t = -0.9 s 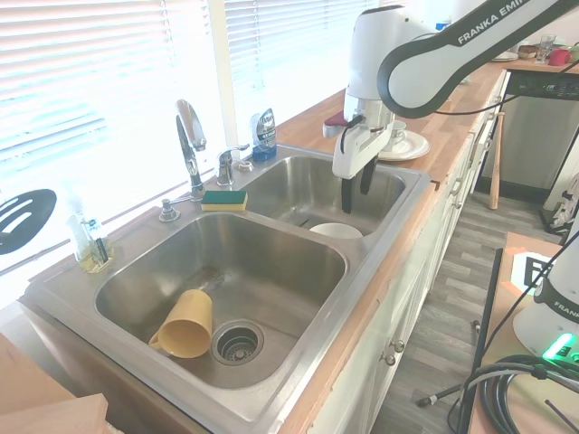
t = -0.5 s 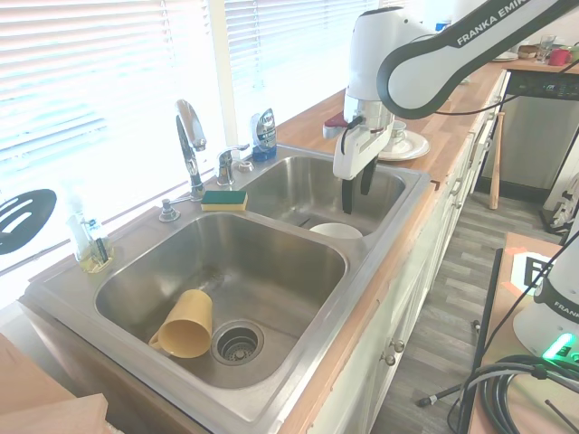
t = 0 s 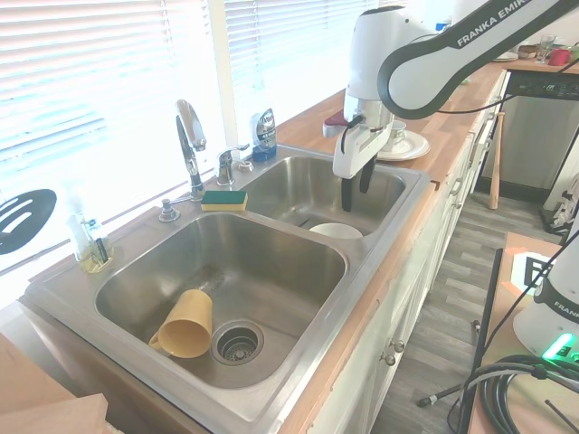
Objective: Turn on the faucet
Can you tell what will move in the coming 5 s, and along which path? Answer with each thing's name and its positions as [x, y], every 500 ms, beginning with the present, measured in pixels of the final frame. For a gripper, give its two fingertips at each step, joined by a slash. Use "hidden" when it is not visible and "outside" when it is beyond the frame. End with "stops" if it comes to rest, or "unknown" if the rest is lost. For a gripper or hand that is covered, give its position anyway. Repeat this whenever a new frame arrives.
gripper: [364, 192]/[350, 209] [363, 194]/[353, 206] [359, 197]/[354, 203] [351, 198]/[351, 199] [313, 185]/[313, 185] [281, 182]/[281, 182] [267, 182]/[267, 182] [255, 175]/[255, 175] [242, 164]/[242, 164] [237, 152]/[237, 152] [236, 145]/[236, 145]

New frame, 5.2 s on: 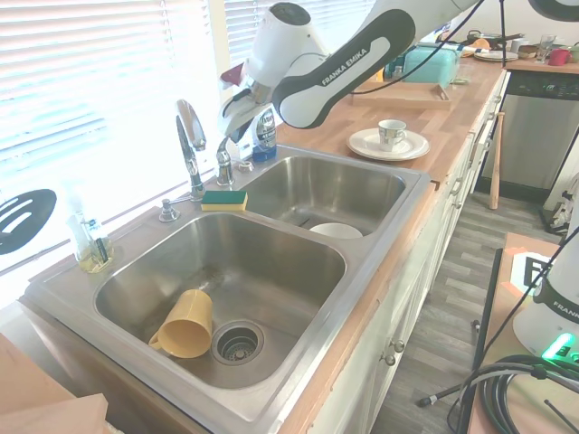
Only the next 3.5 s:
gripper: [234, 140]/[234, 140] [237, 144]/[237, 144] [266, 177]/[266, 177] [287, 180]/[287, 180] [295, 178]/[295, 178] [326, 189]/[326, 189] [376, 198]/[376, 198] unknown

